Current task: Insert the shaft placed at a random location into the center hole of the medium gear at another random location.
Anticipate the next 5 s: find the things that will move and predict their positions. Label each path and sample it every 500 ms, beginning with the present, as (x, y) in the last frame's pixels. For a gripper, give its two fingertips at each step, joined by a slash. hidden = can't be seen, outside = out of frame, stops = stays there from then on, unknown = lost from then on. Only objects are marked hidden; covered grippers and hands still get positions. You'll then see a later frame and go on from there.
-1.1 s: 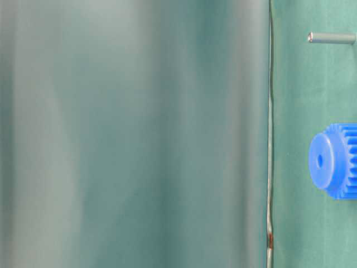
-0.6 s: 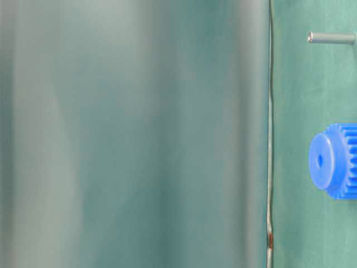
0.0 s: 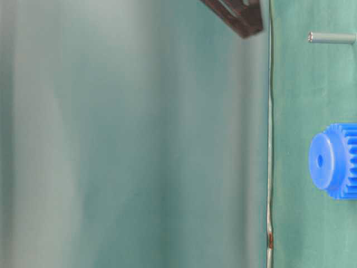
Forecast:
silver metal shaft: (332, 38) (332, 38) (332, 38) (311, 41) (266, 48) (270, 87) (283, 153) (287, 160) (297, 162) (304, 162) (311, 161)
black robot gripper: (259, 30)/(248, 35) (320, 37)/(302, 37) (319, 43)/(311, 42) (297, 46)/(294, 45) (249, 53)/(248, 52) (254, 91)/(252, 90) (267, 159)/(266, 157) (270, 166)/(269, 164) (281, 170)/(280, 168) (288, 170)/(287, 168) (296, 169)/(294, 167)

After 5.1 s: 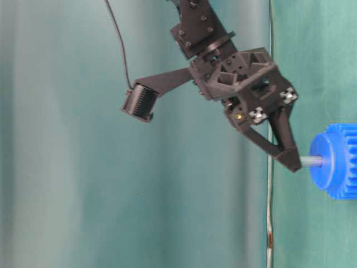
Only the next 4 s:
silver metal shaft: (312, 161) (336, 160) stops
black robot gripper: (297, 169)/(296, 166) (319, 166)/(317, 164) (319, 166)/(317, 164) (294, 168)/(292, 165) (269, 169)/(266, 167) (244, 170)/(241, 168) (252, 132)/(244, 131) (260, 97)/(247, 96) (260, 81)/(247, 82)

